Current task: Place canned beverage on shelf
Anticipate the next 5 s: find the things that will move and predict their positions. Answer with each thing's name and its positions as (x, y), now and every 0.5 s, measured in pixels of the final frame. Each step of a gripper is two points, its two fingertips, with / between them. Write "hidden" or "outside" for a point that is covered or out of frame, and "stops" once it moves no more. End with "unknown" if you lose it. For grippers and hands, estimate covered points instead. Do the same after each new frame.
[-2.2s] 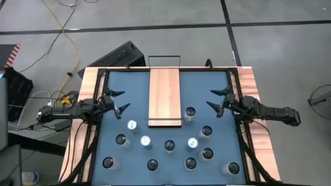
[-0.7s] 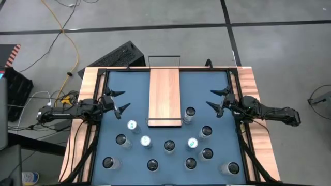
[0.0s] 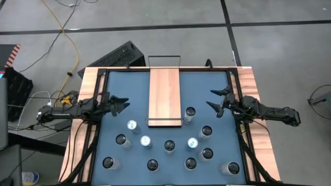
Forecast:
robot's left gripper: (129, 99)/(129, 103) (128, 98)/(129, 102) (128, 98)/(129, 101) (126, 94)/(127, 95) (126, 93)/(123, 92) (120, 84)/(116, 86) (124, 80)/(127, 84) stops
robot's right gripper: (207, 101)/(210, 91) (207, 101)/(210, 91) (207, 101)/(210, 91) (207, 101)/(210, 91) (207, 99)/(211, 90) (209, 96)/(212, 88) (210, 92)/(214, 82) (200, 99)/(203, 86) (193, 112)/(193, 100) (190, 118)/(189, 106) (190, 119)/(187, 108)

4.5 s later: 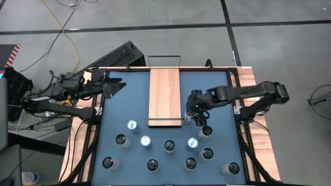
clear can with black lid: (189, 115) (189, 115) (189, 115) (189, 115) (188, 115) (186, 105) (183, 89) (168, 77) (163, 72) (165, 70) (165, 70)
robot's left gripper: (123, 78)/(126, 83) (123, 79)/(127, 83) (123, 79)/(126, 83) (123, 78)/(126, 82) (123, 78)/(126, 82) (123, 79)/(126, 82) (123, 79)/(126, 82) (118, 77)/(120, 80) (116, 74)/(119, 77) (124, 79)/(129, 83) (125, 79)/(131, 83)
robot's right gripper: (190, 118)/(189, 106) (190, 119)/(187, 108) (191, 118)/(187, 108) (191, 117)/(188, 109) (189, 117)/(187, 109) (194, 112)/(194, 105) (185, 88)/(189, 81) (165, 71)/(168, 64) (164, 70)/(166, 63) (167, 70)/(169, 63) (167, 70)/(168, 64)

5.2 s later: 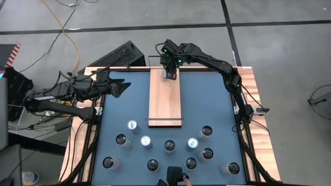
clear can with black lid: (165, 71) (168, 73) (168, 76) stops
robot's left gripper: (125, 79)/(131, 82) (125, 79)/(131, 82) (126, 79)/(133, 83) (130, 76)/(137, 81) (145, 66)/(150, 73) (160, 57)/(163, 68) (167, 62)/(167, 74) (169, 66)/(168, 77) (169, 68)/(168, 79) (169, 70)/(168, 78) (166, 65)/(167, 72)
robot's right gripper: (167, 70)/(168, 64) (169, 72)/(170, 65) (169, 76)/(169, 68) (168, 77)/(168, 67) (172, 70)/(173, 58) (182, 65)/(185, 52) (185, 67)/(188, 55) stops

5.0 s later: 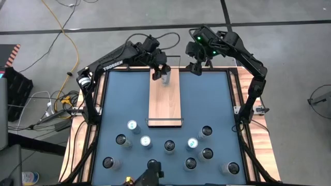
clear can with black lid: (166, 76) (161, 72) (156, 69) stops
robot's left gripper: (166, 65)/(167, 72) (159, 57)/(160, 63) (156, 61)/(155, 68) (157, 59)/(156, 66) (158, 60)/(157, 67) (157, 58)/(156, 67) (156, 57)/(156, 66) (155, 54)/(155, 63) (139, 47)/(144, 57) (122, 45)/(128, 54) (117, 46)/(124, 55)
robot's right gripper: (186, 67)/(189, 55) (186, 66)/(189, 55) (186, 65)/(189, 53) (184, 63)/(187, 51) (184, 63)/(188, 51) (184, 63)/(188, 51) (184, 62)/(187, 50) (179, 59)/(182, 47) (167, 57)/(171, 49) (161, 61)/(165, 54) (162, 58)/(164, 56)

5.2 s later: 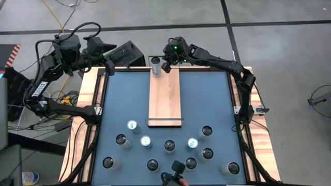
clear can with black lid: (205, 133) (205, 133) (205, 133) (205, 133) (205, 133) (205, 133) (205, 133) (205, 133) (204, 133) (202, 134) (201, 128)
robot's left gripper: (117, 46)/(124, 55) (129, 53)/(133, 63) (166, 78)/(166, 87) (182, 99)/(180, 110) (172, 91)/(172, 103) (166, 96)/(167, 108) stops
robot's right gripper: (162, 58)/(163, 58) (171, 60)/(171, 60) (199, 85)/(202, 78) (209, 106)/(213, 96) (217, 127)/(211, 116) (213, 129)/(204, 121) (212, 132)/(203, 125) (209, 136)/(200, 129) (207, 137)/(200, 129) (204, 137)/(199, 129) (202, 130)/(199, 123)

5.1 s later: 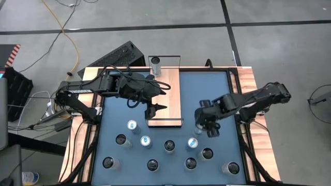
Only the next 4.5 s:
clear can with black lid: (200, 127) (194, 104) (180, 91) (172, 91) (170, 94) (168, 96) stops
robot's left gripper: (166, 95)/(167, 107) (158, 88)/(159, 100) (151, 83)/(153, 95) (151, 82)/(151, 94) (150, 81)/(149, 93) (149, 77)/(150, 88) (162, 81)/(164, 92) (169, 83)/(172, 94) (171, 87)/(173, 98) (170, 89)/(173, 98)
robot's right gripper: (202, 126)/(201, 118) (197, 104)/(197, 97) (178, 88)/(179, 80) (172, 91)/(172, 83) (169, 93)/(169, 84) (170, 87)/(171, 77) (190, 76)/(192, 64) (202, 75)/(205, 63) (202, 78)/(205, 66) (202, 78)/(205, 66)

